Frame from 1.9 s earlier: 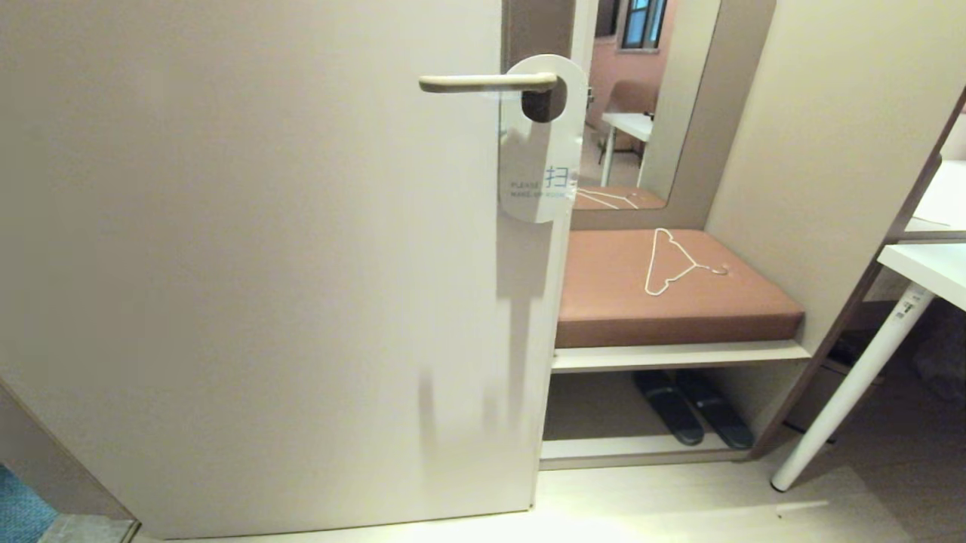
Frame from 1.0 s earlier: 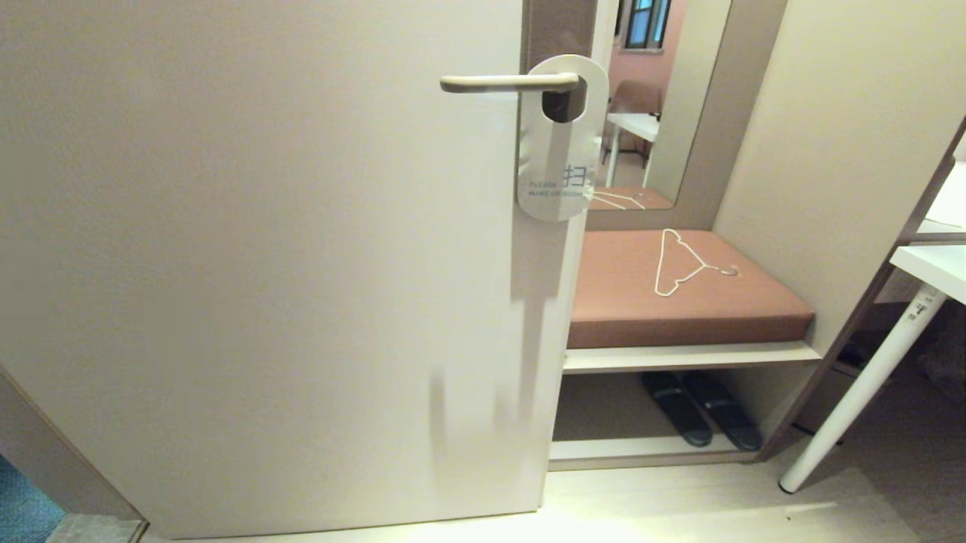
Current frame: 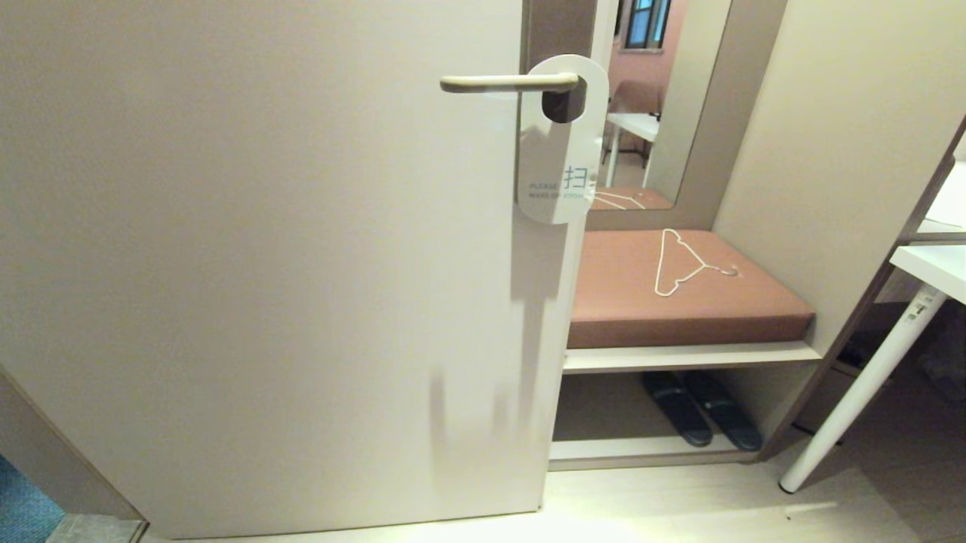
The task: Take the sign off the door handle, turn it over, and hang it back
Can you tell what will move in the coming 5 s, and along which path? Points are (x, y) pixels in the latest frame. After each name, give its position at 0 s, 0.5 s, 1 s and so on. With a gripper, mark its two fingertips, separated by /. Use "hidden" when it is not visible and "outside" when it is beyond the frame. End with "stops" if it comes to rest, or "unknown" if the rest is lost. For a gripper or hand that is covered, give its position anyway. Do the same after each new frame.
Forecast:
robot's right gripper: outside outside outside outside outside (848, 143)/(850, 143) (752, 148)/(752, 147) (681, 137)/(681, 137) (641, 147)/(641, 146) (634, 161)/(636, 150) (614, 178)/(613, 160)

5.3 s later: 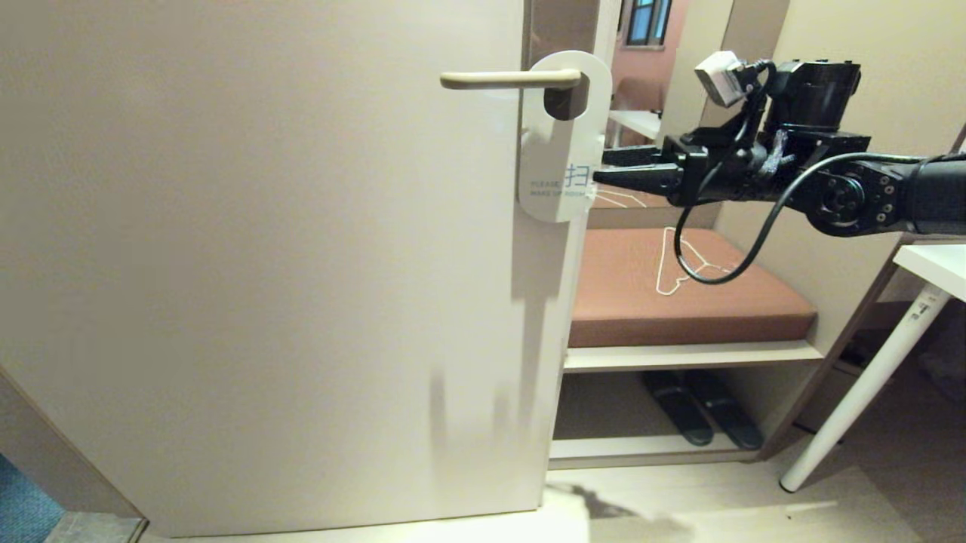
white door hanger sign: (563, 137) (563, 137) (563, 137) (564, 138) (568, 141) (567, 141) (563, 138) (547, 127) (527, 119) (509, 123) (492, 128)
robot's right gripper: (595, 171)/(593, 152) (574, 174)/(573, 152) (550, 183)/(548, 157) (540, 191)/(539, 165) (540, 182)/(540, 173) (540, 179)/(540, 178) (537, 178)/(538, 178) (523, 165)/(524, 164) (502, 155)/(503, 154) (487, 153)/(488, 152) (468, 154)/(470, 153)

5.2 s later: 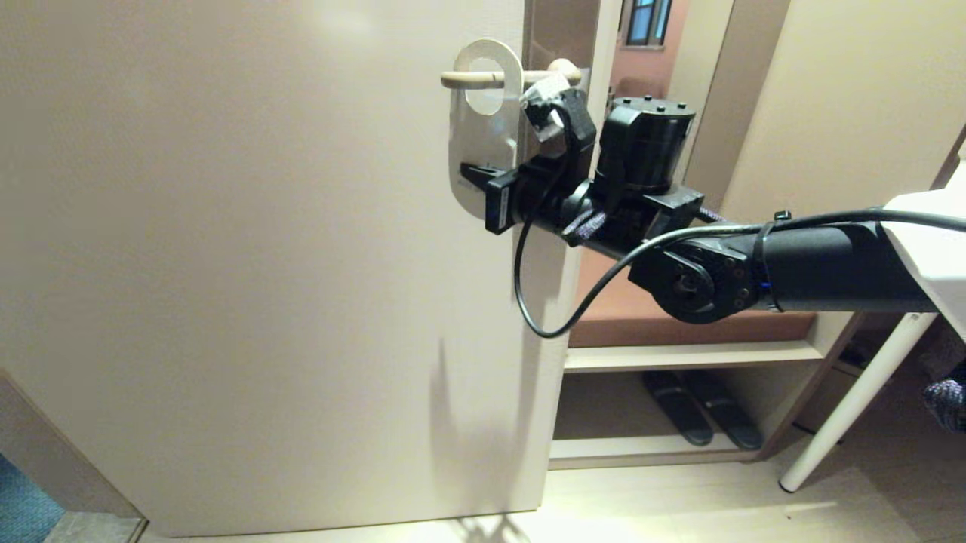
white door hanger sign: (485, 130) (474, 127) (450, 126) (433, 146) (471, 199) (563, 238) (723, 264) (877, 311) (913, 393) (950, 475) (959, 502)
robot's right gripper: (461, 162)/(463, 162) (451, 167)/(453, 167) (425, 147)/(426, 146) (404, 170)/(406, 169) (439, 229)/(441, 228) (540, 275)/(542, 274) (702, 286)/(705, 285) (869, 328)/(872, 328) outside outside outside

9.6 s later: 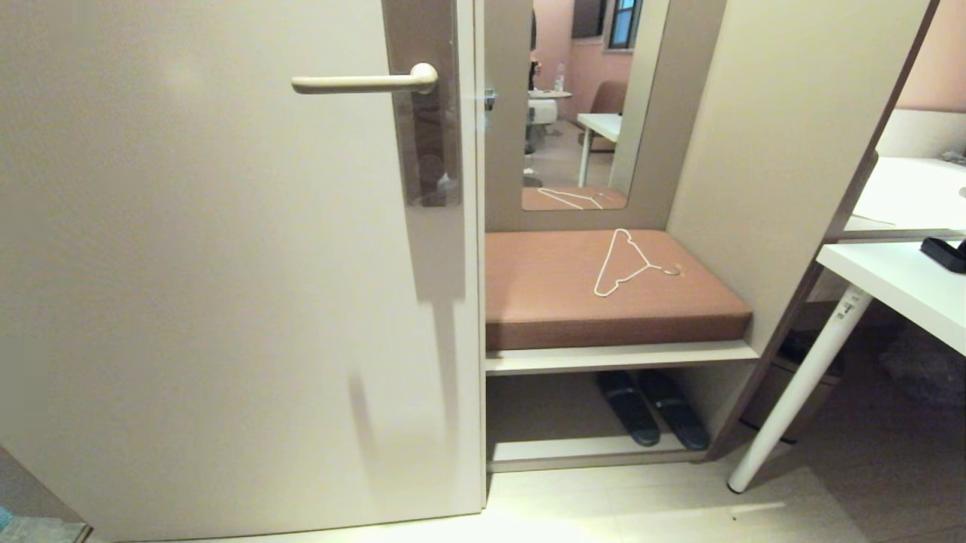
white door hanger sign: hidden hidden hidden hidden (939, 241) (896, 207) (832, 181) (769, 183) (706, 182) (650, 179) (608, 188)
robot's left gripper: outside outside outside outside outside outside outside outside (93, 354)/(94, 355) (253, 239)/(254, 239) (335, 216)/(335, 217)
robot's right gripper: outside outside outside outside outside (849, 235)/(852, 234) (780, 214)/(781, 213) (729, 226)/(730, 225) (672, 227)/(673, 226) (620, 213)/(621, 211) (580, 240)/(580, 238)

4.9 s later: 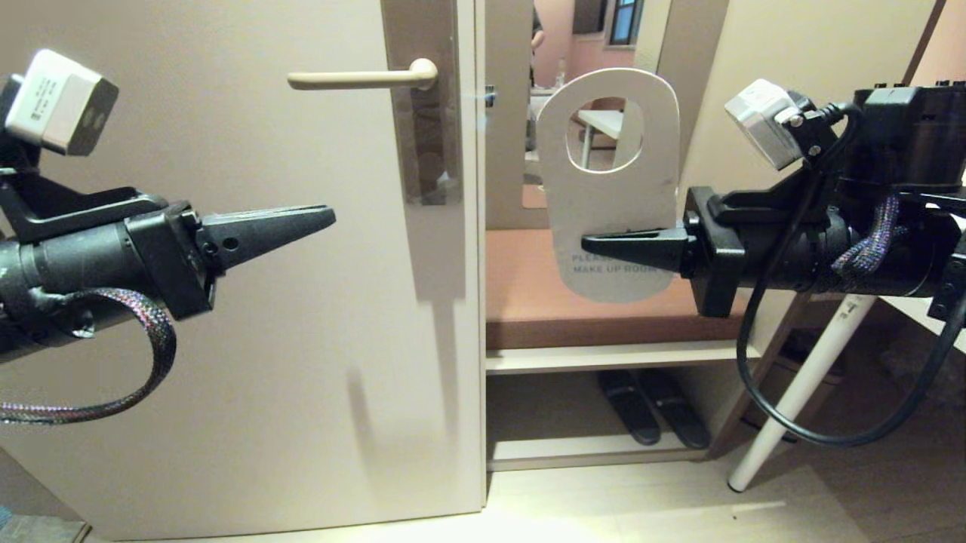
white door hanger sign: (610, 187) (595, 191) (577, 180) (564, 188) (559, 186) (555, 179) (534, 170) (514, 157) (502, 154) stops
robot's left gripper: (328, 220)/(329, 221) (370, 220)/(370, 221) (401, 210)/(411, 216) (411, 184)/(437, 196) (444, 171)/(479, 179) (464, 167)/(499, 176) (482, 142)/(521, 139) (512, 152)/(561, 153) (512, 158)/(568, 157) (523, 173)/(583, 177) (524, 179)/(584, 186)
robot's right gripper: (583, 237)/(583, 235) (565, 252)/(565, 250) (548, 246)/(548, 244) (538, 253)/(537, 251) (531, 252)/(531, 250) (529, 257)/(529, 255) (508, 245)/(507, 243) (486, 240)/(485, 238) (478, 240)/(478, 237) stops

